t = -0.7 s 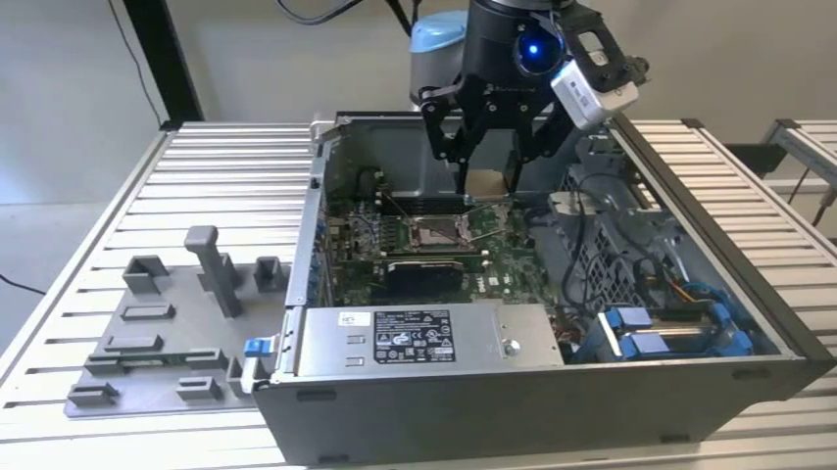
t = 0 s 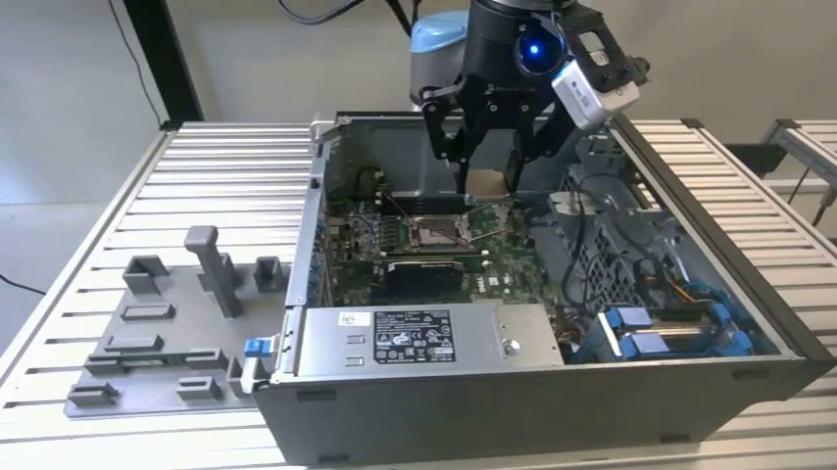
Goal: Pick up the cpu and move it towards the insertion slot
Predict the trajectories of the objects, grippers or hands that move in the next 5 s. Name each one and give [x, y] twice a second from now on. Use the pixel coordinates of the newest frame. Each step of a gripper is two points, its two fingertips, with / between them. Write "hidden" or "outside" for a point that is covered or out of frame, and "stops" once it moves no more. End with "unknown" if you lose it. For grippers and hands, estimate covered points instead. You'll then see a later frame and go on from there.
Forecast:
square CPU chip: [485, 184] [476, 178] [468, 171] [462, 162] [455, 153] [449, 144] [442, 134] [438, 130] stops
black two-finger gripper: [460, 193]/[511, 193] [451, 188]/[502, 187] [444, 180]/[493, 179] [438, 171]/[486, 170] [432, 162]/[479, 161] [427, 153]/[471, 153] [421, 144]/[464, 144] [417, 138]/[460, 138] stops

